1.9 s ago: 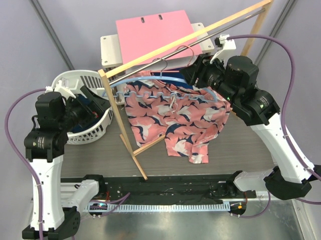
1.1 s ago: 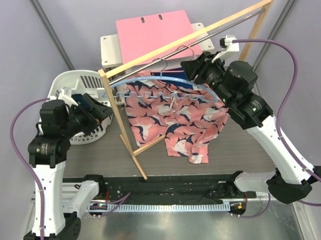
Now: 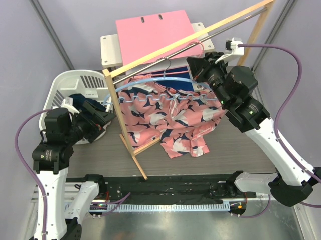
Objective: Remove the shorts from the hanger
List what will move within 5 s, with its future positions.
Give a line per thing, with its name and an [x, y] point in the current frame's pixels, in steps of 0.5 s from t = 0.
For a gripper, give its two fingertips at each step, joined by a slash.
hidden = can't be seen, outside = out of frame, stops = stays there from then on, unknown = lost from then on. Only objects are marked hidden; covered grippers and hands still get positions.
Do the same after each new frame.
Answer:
pink patterned shorts: [170, 114] [175, 113] [177, 114] [182, 124] [186, 138] [181, 141] [180, 141] [180, 140] [180, 140] [180, 140] [177, 140]
pink wire hanger: [185, 77] [192, 76] [203, 77] [207, 94] [200, 121] [187, 130] [184, 128] [183, 127] [183, 126] [183, 126] [182, 129]
light blue plastic hanger: [164, 88] [166, 88] [166, 89] [163, 89] [155, 88] [152, 89] [153, 91] [160, 89] [160, 89] [159, 89] [155, 90]
robot's left gripper: [105, 128]/[115, 115] [105, 128]/[115, 115] [105, 128]/[115, 115] [109, 129]/[118, 115] [120, 132]/[126, 120] [131, 126]/[134, 120] [141, 127]/[144, 122] [149, 131]/[156, 121] [151, 128]/[156, 121] [148, 124]/[148, 124] [134, 122]/[134, 122]
robot's right gripper: [190, 58]/[191, 58] [197, 56]/[199, 56] [209, 57]/[210, 57] [225, 79]/[227, 80] [204, 106]/[205, 107] [183, 117]/[184, 117] [183, 113]/[184, 113] [182, 111]/[183, 111] [183, 110]/[184, 110] [184, 109]/[185, 109] [190, 115]/[191, 116]

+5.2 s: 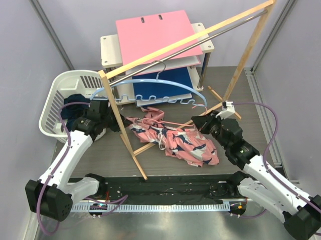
pink wire hanger: [182, 130] [176, 132] [171, 132] [172, 134] [176, 141] [181, 149] [188, 159] [189, 152] [187, 137] [196, 135] [204, 135]
light blue plastic hanger: [152, 90] [158, 89] [159, 89] [163, 89] [166, 90] [165, 91] [161, 90] [164, 91] [162, 90] [162, 88] [162, 87]
robot's left gripper: [130, 122]/[130, 122] [138, 133]/[138, 133] [143, 132]/[143, 132] [145, 134]/[145, 134] [146, 134]/[146, 134] [146, 135]/[146, 135] [146, 134]/[146, 134] stops
robot's right gripper: [194, 117]/[195, 118] [191, 116]/[191, 116] [182, 116]/[182, 116] [177, 116]/[177, 116] [186, 122]/[186, 122] [192, 129]/[192, 128] [195, 141]/[195, 140] [205, 127]/[206, 126] [200, 117]/[201, 117] [214, 106]/[214, 106] [216, 111]/[217, 110]

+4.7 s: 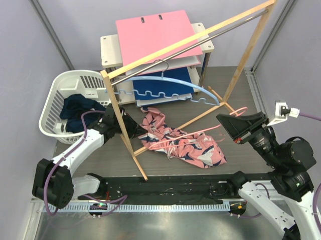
pink wire hanger: [200, 135] [206, 135] [211, 130] [217, 120] [214, 100] [208, 76] [205, 69] [204, 68] [198, 63] [203, 67] [210, 81]
robot's left gripper: [147, 131]/[147, 131] [147, 132]/[147, 132] [146, 132]/[146, 132] [146, 133]/[146, 133] [146, 134]/[146, 134] [146, 134]/[146, 134] [146, 134]/[146, 134] [146, 134]/[146, 134] [146, 134]/[146, 134] [146, 133]/[146, 133] [140, 130]/[140, 130]
robot's right gripper: [217, 113]/[218, 113] [217, 108]/[218, 108] [222, 114]/[223, 115] [227, 105]/[228, 106] [223, 80]/[224, 80] [225, 57]/[226, 58] [218, 51]/[219, 52] [220, 50]/[221, 50] [217, 46]/[218, 46] [208, 49]/[213, 53] [212, 62]/[226, 71]

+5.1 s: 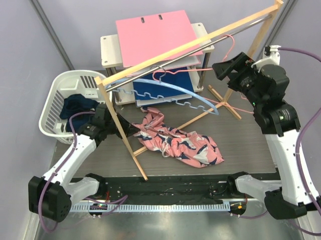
pink patterned shorts: [178, 141] [174, 142] [171, 141] [165, 142] [152, 142] [128, 135] [88, 101] [73, 70] [61, 66] [64, 66] [78, 84]
pink wire hanger: [211, 83] [225, 90] [207, 73] [209, 66] [205, 68] [209, 69] stops
light blue plastic hanger: [161, 91] [169, 123] [159, 82] [173, 86] [168, 79] [165, 89] [167, 90] [170, 88] stops
wooden clothes rack: [186, 86] [195, 95] [183, 82] stops
robot's left gripper: [139, 130]/[139, 130] [136, 128]/[136, 128] [131, 128]/[131, 128] [123, 126]/[123, 126] [110, 112]/[110, 112] [77, 101]/[77, 101] [40, 46]/[40, 46] outside outside outside [64, 63]/[64, 63]
robot's right gripper: [215, 66]/[229, 74] [222, 75]/[240, 82] [206, 70]/[222, 74] [230, 89]/[248, 94] [230, 109]/[246, 117] [223, 108]/[240, 116] [218, 110]/[235, 116] [214, 109]/[231, 115] [210, 107]/[227, 114] [211, 107]/[228, 114] [205, 110]/[222, 116]

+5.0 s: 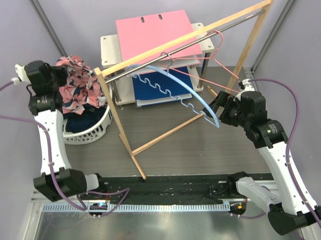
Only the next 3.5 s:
pink wire hanger: [209, 70] [209, 70] [209, 70] [209, 70] [209, 70] [211, 70] [220, 72] [218, 72]
light blue plastic hanger: [169, 88] [170, 88] [169, 88] [170, 88] [170, 88] [172, 88] [182, 93] [178, 91]
wooden clothes rack: [182, 82] [182, 82] [182, 82] [182, 82] [182, 82] [183, 83] [191, 89] [190, 89]
robot's left gripper: [65, 66]/[65, 66] [81, 102]/[81, 102] [82, 108]/[82, 108] [84, 120]/[81, 105] [89, 114]/[91, 95] [112, 136]/[120, 126] [126, 150]/[129, 143] [128, 149]/[130, 142]
robot's right gripper: [205, 110]/[221, 116] [204, 110]/[221, 116] [204, 110]/[221, 116] [204, 112]/[219, 117] [198, 119]/[213, 123] [196, 126]/[210, 131] [193, 134]/[203, 142] [193, 141]/[198, 150]

